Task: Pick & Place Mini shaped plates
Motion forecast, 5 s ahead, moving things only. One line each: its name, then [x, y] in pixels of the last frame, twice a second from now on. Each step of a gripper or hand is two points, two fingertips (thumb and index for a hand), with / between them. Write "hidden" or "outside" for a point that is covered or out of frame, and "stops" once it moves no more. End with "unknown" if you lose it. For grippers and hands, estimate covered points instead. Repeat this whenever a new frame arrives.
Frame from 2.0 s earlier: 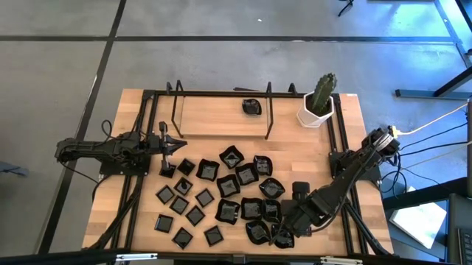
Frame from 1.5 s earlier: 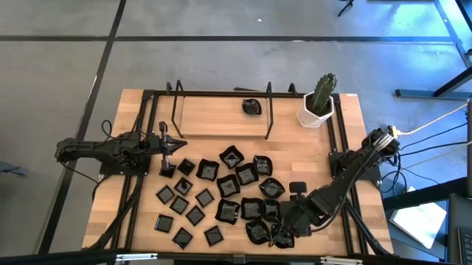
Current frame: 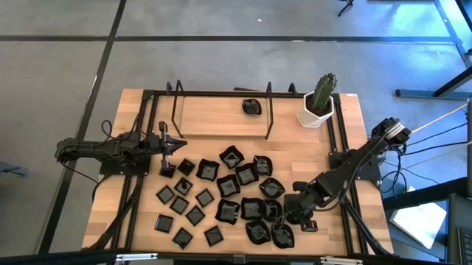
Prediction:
robot's right gripper: [296, 218]/[296, 217] [296, 218]/[296, 217] [295, 219]/[295, 218] [295, 219]/[295, 218] [295, 219]/[295, 218] [293, 218]/[293, 217] [293, 218]/[293, 217] [290, 214]/[290, 214] stops

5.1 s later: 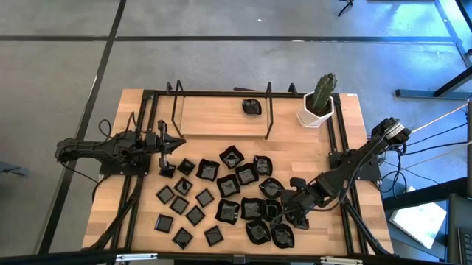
robot's left gripper: [186, 141]/[186, 141] [185, 141]/[185, 141] [185, 141]/[185, 141] [185, 141]/[185, 141] [185, 141]/[185, 141] [185, 141]/[185, 141] [185, 141]/[185, 141] [184, 140]/[184, 140] [181, 153]/[181, 153] stops
robot's right gripper: [287, 212]/[287, 211] [284, 209]/[284, 208] [284, 209]/[284, 208] [284, 209]/[284, 208] [284, 209]/[284, 208] [284, 209]/[284, 208] [284, 209]/[284, 208] [283, 209]/[283, 208] [280, 211]/[280, 210] [280, 211]/[280, 210] [292, 220]/[292, 210]

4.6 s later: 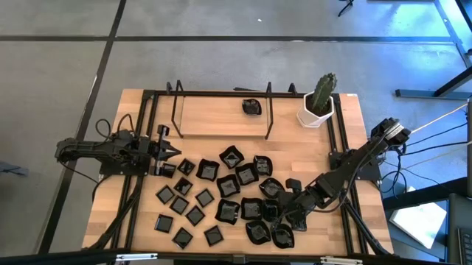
black wavy mini dish: [290, 201] [292, 200] [294, 200] [295, 199] [296, 199] [296, 199] [295, 200] [295, 201] [296, 200] [283, 194] [264, 161]
robot's right gripper: [282, 214]/[282, 213] [294, 218]/[294, 206] [295, 214]/[296, 202] [293, 211]/[294, 199] [294, 210]/[296, 197] [294, 211]/[296, 199] [295, 212]/[297, 200] [295, 211]/[297, 201] [300, 205]/[300, 204] [293, 198]/[293, 198] [264, 154]/[264, 154]

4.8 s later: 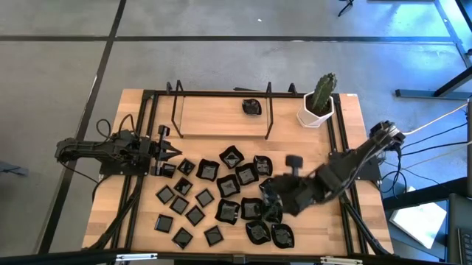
black wavy mini dish: [274, 191] [249, 117] [249, 100] [250, 102] [252, 104] stops
human hand: outside outside [285, 262]/[285, 253] [283, 256]/[281, 244] [281, 249]/[277, 235] [279, 246]/[276, 229] [275, 247]/[274, 231] [270, 251]/[269, 235] [265, 255]/[264, 239] [265, 255]/[264, 240] outside
robot's right gripper: [275, 182]/[275, 182] [256, 106]/[256, 106] [250, 86]/[250, 86] [251, 90]/[251, 90] [252, 92]/[252, 92] [252, 91]/[253, 88] [246, 88]/[246, 83] [239, 94]/[240, 92] [241, 94]/[241, 93] [245, 94]/[245, 93] [241, 90]/[241, 89]

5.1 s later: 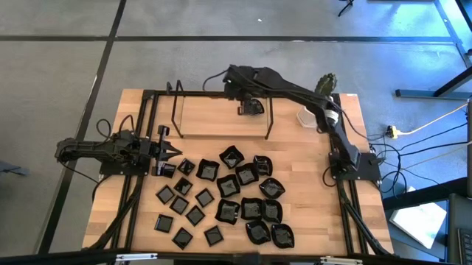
robot's left gripper: [182, 153]/[182, 153] [183, 150]/[183, 150] [184, 148]/[184, 148] [185, 149]/[185, 149] [184, 149]/[184, 149] [184, 148]/[184, 149] [184, 145]/[184, 145] [183, 148]/[183, 148] [185, 146]/[185, 146] [177, 134]/[177, 134] [189, 133]/[189, 133]
robot's right gripper: [239, 92]/[239, 92] [274, 108]/[274, 107] [292, 128]/[292, 127] [270, 159]/[270, 158] [270, 164]/[270, 164] [269, 164]/[269, 163] [268, 164]/[268, 164] [261, 158]/[261, 157] [254, 169]/[254, 169] [266, 167]/[266, 166] [268, 175]/[267, 174]

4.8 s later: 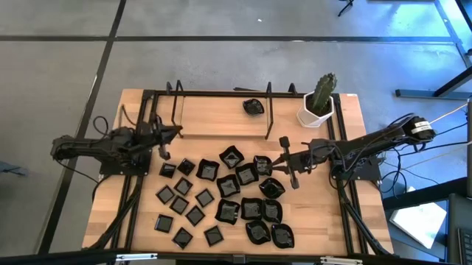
black wavy mini dish: [208, 170] [208, 170] [208, 170] hidden hidden hidden hidden hidden [184, 128] [192, 120] [190, 122]
robot's left gripper: [183, 128]/[183, 128] [193, 141]/[193, 141] [199, 154]/[199, 156] [208, 175]/[208, 184] [206, 174]/[205, 184] [206, 170]/[204, 180] [204, 175]/[204, 177] [199, 167]/[199, 167] [201, 128]/[201, 128] [198, 128]/[198, 128] [196, 130]/[196, 130]
robot's right gripper: [266, 168]/[266, 167] [269, 177]/[268, 176] [269, 178]/[268, 177] [271, 183]/[271, 182] stops

